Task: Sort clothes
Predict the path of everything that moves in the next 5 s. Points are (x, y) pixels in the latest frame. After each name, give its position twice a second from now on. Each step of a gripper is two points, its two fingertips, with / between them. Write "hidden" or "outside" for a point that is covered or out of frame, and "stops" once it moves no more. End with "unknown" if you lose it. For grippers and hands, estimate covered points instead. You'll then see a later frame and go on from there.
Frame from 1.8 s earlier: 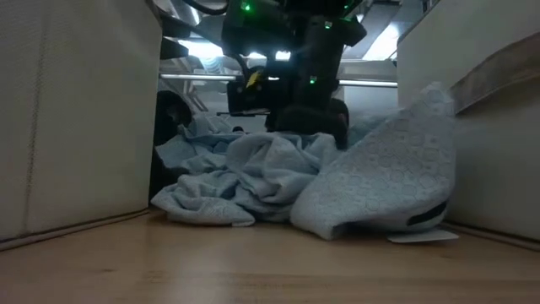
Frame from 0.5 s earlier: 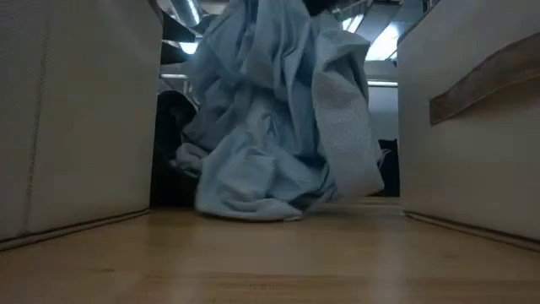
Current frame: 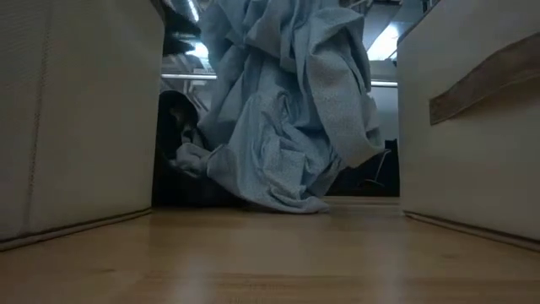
light blue shirt: (285, 103) (276, 103) (253, 101) (246, 98) (246, 96) (229, 63) hidden hidden (181, 4) (189, 19) (164, 6)

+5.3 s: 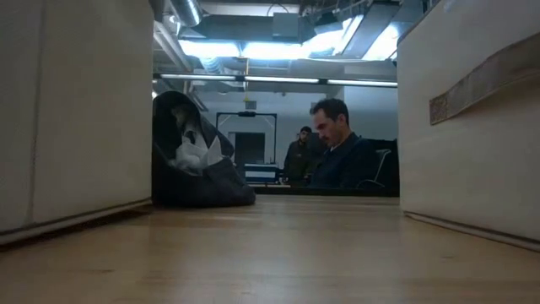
left gripper: outside outside outside outside outside outside outside outside (187, 142)/(165, 135) (185, 155)/(167, 150) (182, 177)/(170, 174)
right gripper: outside outside outside outside outside outside outside outside (368, 34)/(374, 36) (372, 30)/(377, 33) (378, 24)/(384, 27)

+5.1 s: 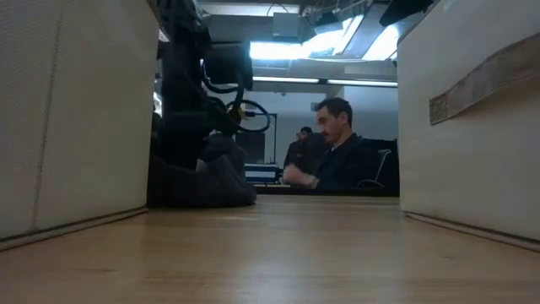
dark grey shorts: (187, 171) (200, 174) (214, 172) (236, 135) (232, 103) (224, 82) (210, 39) (193, 13) (166, 3) hidden hidden
left gripper: (181, 182)/(170, 179) (191, 185)/(182, 183) (211, 176)/(202, 175) (231, 71)/(223, 70) outside outside outside outside outside outside outside
right gripper: (379, 23)/(385, 26) (388, 31)/(394, 35) (393, 37)/(399, 41) (393, 39)/(398, 43) stops

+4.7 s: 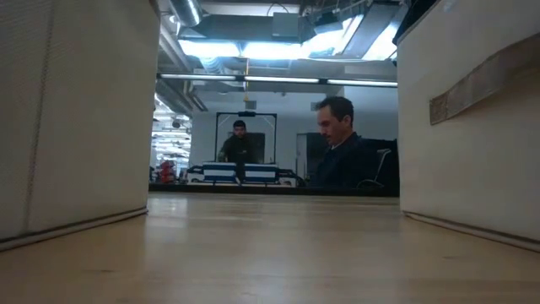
right gripper: (391, 41)/(398, 45) (391, 41)/(397, 45) (389, 40)/(395, 43) (387, 39)/(394, 42) (385, 43)/(391, 46) (382, 50)/(388, 53) stops

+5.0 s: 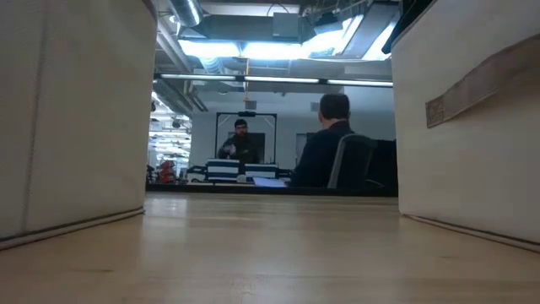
left gripper: outside outside outside outside outside (195, 18)/(158, 33) (182, 30)/(151, 43) outside outside outside outside
right gripper: (381, 50)/(388, 53) (381, 50)/(387, 53) (381, 50)/(388, 53) (376, 28)/(402, 28) (374, 7)/(418, 5) (386, 28)/(424, 19) outside outside outside outside outside

